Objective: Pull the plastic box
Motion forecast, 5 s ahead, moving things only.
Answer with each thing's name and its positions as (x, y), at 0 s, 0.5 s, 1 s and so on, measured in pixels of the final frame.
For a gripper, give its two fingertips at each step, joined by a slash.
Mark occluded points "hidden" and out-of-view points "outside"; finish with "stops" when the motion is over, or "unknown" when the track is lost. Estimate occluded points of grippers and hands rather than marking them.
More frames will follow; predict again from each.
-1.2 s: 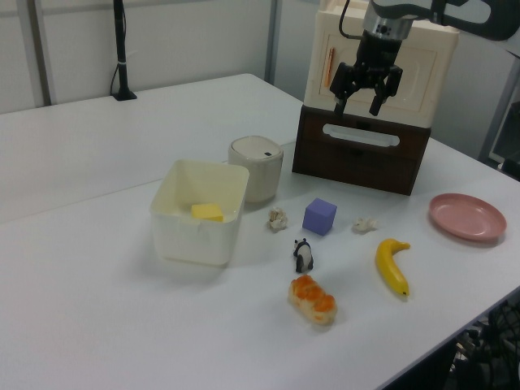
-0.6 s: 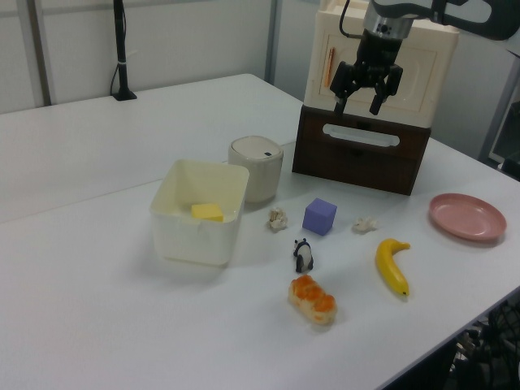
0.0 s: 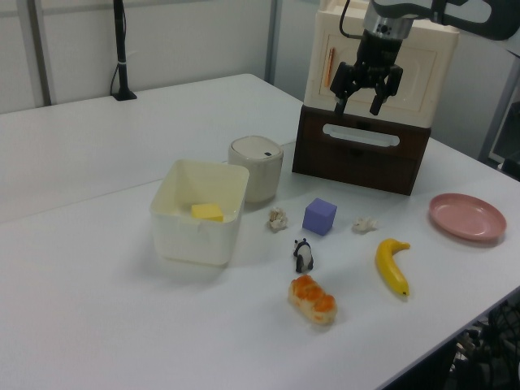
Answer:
translucent plastic box: (199, 212) (199, 212) (199, 212) (199, 212) (199, 212) (199, 212) (199, 212) (199, 212) (201, 212) (212, 214) (227, 214)
yellow block: (207, 217) (207, 217) (207, 217) (207, 217) (207, 217) (207, 217) (207, 217) (207, 217) (208, 217) (216, 219) (230, 219)
gripper: (373, 114)/(340, 115) (372, 113)/(339, 114) (362, 118)/(329, 119) (317, 116)/(287, 120) (266, 146)/(253, 164) (242, 161)/(239, 184) (229, 175)/(226, 199) (232, 182)/(230, 206) (235, 187)/(233, 211) (248, 194)/(247, 218) (263, 195)/(262, 219)

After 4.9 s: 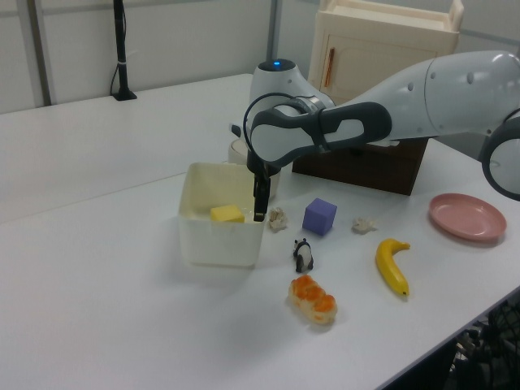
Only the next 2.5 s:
translucent plastic box: (224, 214) (241, 216) (255, 218) (261, 218) stops
yellow block: (227, 219) (243, 220) (257, 222) (263, 222) stops
crumpled paper ball: (277, 219) (285, 220) (298, 222) (303, 223) stops
gripper: (260, 195)/(259, 219) (276, 197)/(275, 222) (291, 201)/(291, 226) (296, 201)/(296, 225) (290, 178)/(278, 202) (326, 138)/(295, 149)

